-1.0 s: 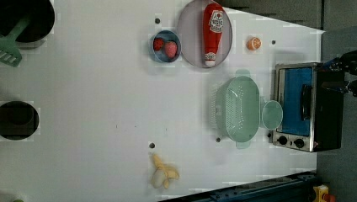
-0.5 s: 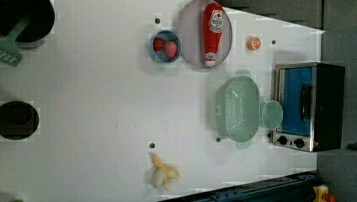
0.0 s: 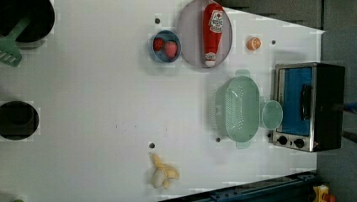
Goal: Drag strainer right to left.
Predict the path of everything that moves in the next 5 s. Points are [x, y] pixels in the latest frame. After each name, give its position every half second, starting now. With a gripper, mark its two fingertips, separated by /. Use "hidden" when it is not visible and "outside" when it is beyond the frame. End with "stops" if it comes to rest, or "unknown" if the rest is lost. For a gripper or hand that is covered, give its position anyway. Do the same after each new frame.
green oval strainer: [238, 109] [238, 109] [238, 109] [235, 107] [228, 108] [218, 109] [205, 110] [192, 109] [173, 106] [160, 105] [150, 103]
black robot gripper: [334, 107]/[340, 133] [255, 99]/[266, 119] [236, 95]/[242, 117] [223, 91]/[224, 116] [215, 94]/[217, 120] [204, 96]/[207, 124] [189, 97]/[192, 126] [173, 92]/[174, 121] [151, 89]/[153, 119] [137, 90]/[139, 121] [127, 86]/[126, 116]

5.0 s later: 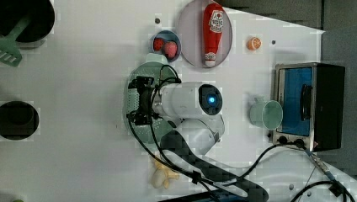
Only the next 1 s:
green oval strainer: [151, 103] [142, 103] [141, 104]
black robot gripper: [128, 85]/[127, 116] [119, 89]/[120, 121] [142, 100]/[153, 132]

